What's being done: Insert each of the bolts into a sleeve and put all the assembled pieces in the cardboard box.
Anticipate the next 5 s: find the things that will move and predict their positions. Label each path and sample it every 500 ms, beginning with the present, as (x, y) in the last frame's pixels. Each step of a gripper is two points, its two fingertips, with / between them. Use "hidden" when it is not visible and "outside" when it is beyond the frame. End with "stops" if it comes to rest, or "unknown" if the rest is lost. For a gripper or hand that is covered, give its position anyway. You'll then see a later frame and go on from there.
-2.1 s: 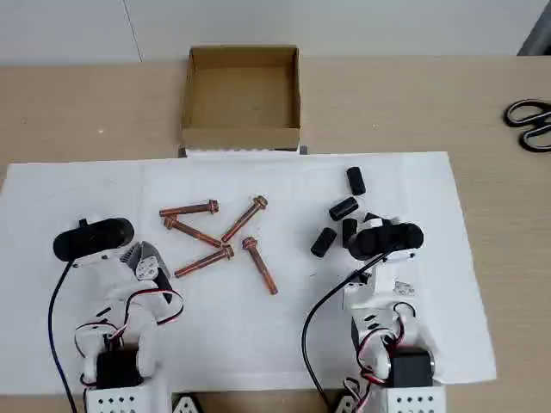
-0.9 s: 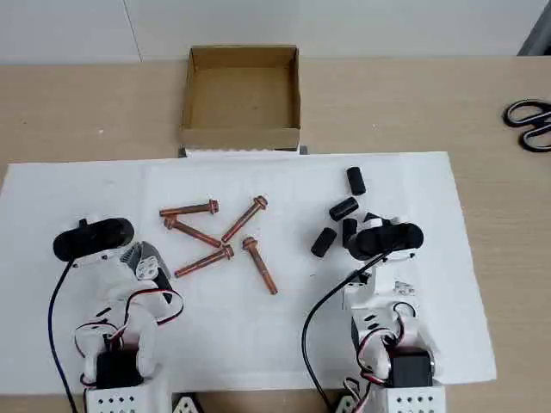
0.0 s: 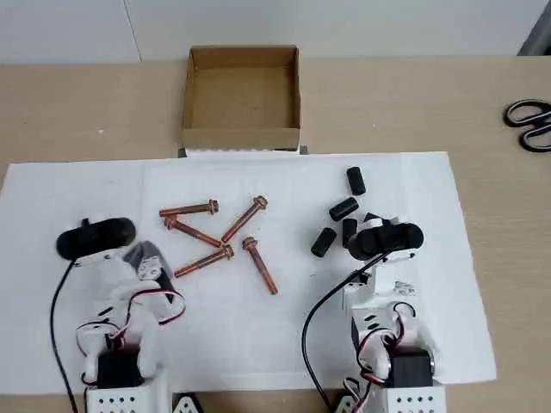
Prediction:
left gripper: (142, 242)/(148, 241) (170, 244)/(176, 244) (160, 233)/(166, 233) (170, 229)/(176, 230) (181, 234)/(188, 235) (188, 244)/(195, 246) (193, 244)/(200, 246) stops
right gripper: (366, 236)/(372, 235) (372, 237)/(378, 237) (390, 233)/(397, 232) (376, 223)/(383, 221) (367, 221)/(375, 213) (372, 226)/(382, 212) (370, 228)/(382, 210) (369, 233)/(381, 214) (369, 235)/(380, 216) (370, 233)/(380, 216) (372, 231)/(380, 216)

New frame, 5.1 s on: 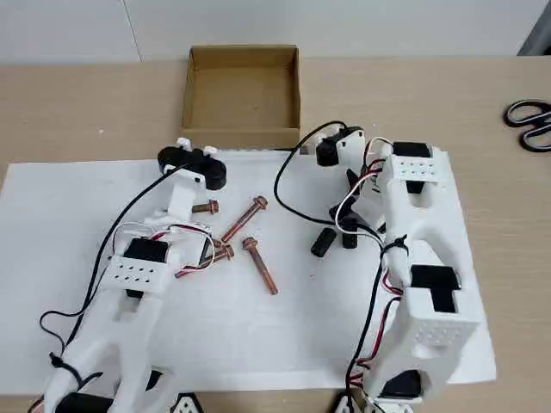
left gripper: (193, 244)/(200, 246) (193, 244)/(200, 246) (193, 244)/(200, 246) (192, 240)/(199, 242) (190, 230)/(196, 233) (188, 225)/(195, 229) (193, 240)/(203, 252) (199, 252)/(213, 272) (200, 250)/(213, 269) (201, 252)/(213, 268) (204, 254)/(211, 265)
right gripper: (372, 231)/(380, 216) (373, 230)/(379, 216) (371, 222)/(380, 212) (372, 224)/(383, 217) (376, 241)/(389, 237) (378, 256)/(393, 255) (376, 258)/(390, 257) (375, 260)/(390, 258) stops

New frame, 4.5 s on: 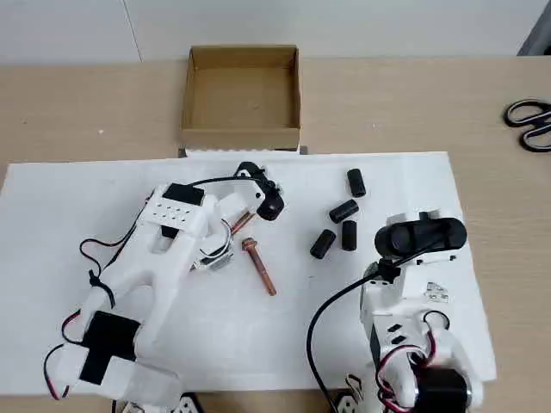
copper bolt: (205, 261) hidden (207, 229) hidden (156, 252) (159, 240) (173, 223) (198, 225) (226, 232) (241, 239) (245, 237)
black sleeve: hidden hidden hidden hidden hidden (368, 274) (337, 249) (302, 254) (269, 268) (265, 269) (262, 273)
left gripper: (201, 252)/(213, 268) (204, 254)/(211, 265) (204, 237)/(210, 245) (188, 219)/(195, 225) (159, 233)/(168, 234) (148, 225)/(161, 222) (159, 209)/(173, 204) (187, 211)/(202, 207) (219, 219)/(234, 215) (233, 224)/(248, 221) (237, 222)/(252, 219)
right gripper: (374, 263)/(388, 262) (374, 263)/(388, 262) (374, 263)/(388, 262) (375, 264)/(390, 262) (359, 268)/(375, 264) (355, 271)/(371, 266) (325, 251)/(341, 244) (291, 256)/(307, 248) (258, 269)/(274, 261) (254, 271)/(270, 262) (252, 275)/(267, 265)

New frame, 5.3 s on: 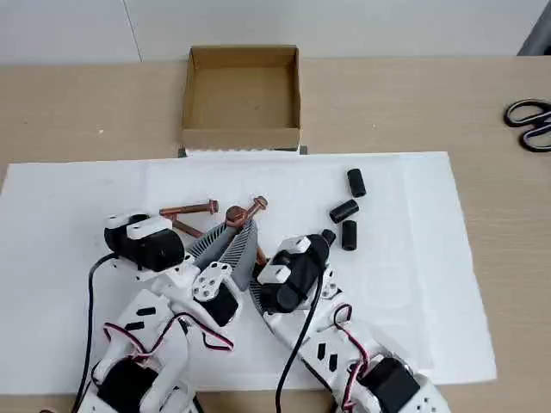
copper bolt: (245, 237) (250, 242) (254, 247) (258, 253) (261, 258) (264, 264) (263, 265) (288, 250) (312, 244) (315, 201) hidden
black sleeve: (262, 273) (265, 269) (269, 265) (270, 264) (269, 265) (267, 267) (265, 268) (289, 252) hidden hidden hidden
left gripper: (238, 221)/(252, 219) (242, 228)/(256, 226) (247, 236)/(260, 234) (249, 240)/(265, 241) (249, 241)/(271, 249) (248, 241)/(276, 257) (208, 216)/(226, 219) (208, 242)/(216, 242) (191, 242)/(199, 242) stops
right gripper: (252, 275)/(268, 265) (255, 272)/(270, 261) (258, 268)/(273, 258) (260, 266)/(274, 256) (259, 266)/(274, 256) (257, 267)/(273, 256) (251, 265)/(269, 256) (275, 248)/(293, 242) (300, 241)/(316, 236) (302, 198)/(318, 193) (288, 156)/(303, 151)

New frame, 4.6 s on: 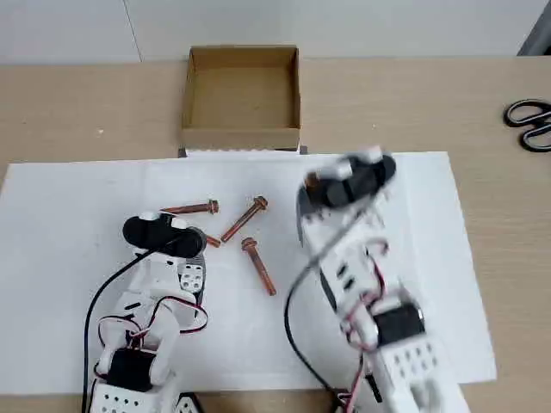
copper bolt: (316, 193) hidden hidden hidden hidden hidden hidden hidden hidden hidden (287, 93)
right gripper: (302, 189)/(319, 184) (285, 148)/(300, 143) (267, 106)/(281, 101) (256, 80)/(269, 76) (253, 79)/(267, 75) (255, 87)/(271, 83) (259, 102)/(278, 98) (269, 139)/(291, 136) (281, 178)/(304, 177) (291, 198)/(314, 196) (300, 218)/(324, 216)

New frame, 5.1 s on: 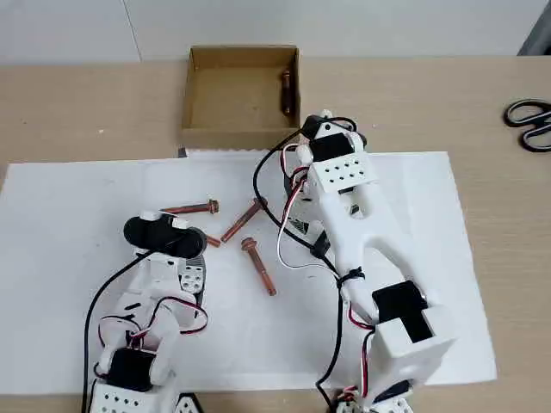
black sleeve: (324, 243) (324, 243) (324, 243) (325, 243) (319, 233) (311, 221) hidden (373, 279) stops
left gripper: (191, 242)/(199, 242) (191, 242)/(199, 242) (192, 242)/(200, 242) (192, 243)/(200, 243) (192, 243)/(200, 243) (187, 240)/(195, 240) (167, 219)/(175, 219) (168, 181)/(175, 180) (200, 196)/(211, 192) (226, 219)/(245, 211) (236, 234)/(260, 223)
right gripper: (302, 222)/(325, 220) (306, 228)/(328, 228) (309, 233)/(330, 236) (315, 237)/(333, 243) (311, 229)/(327, 235) (311, 223)/(326, 229) (348, 251)/(362, 258) (365, 274)/(381, 281) stops

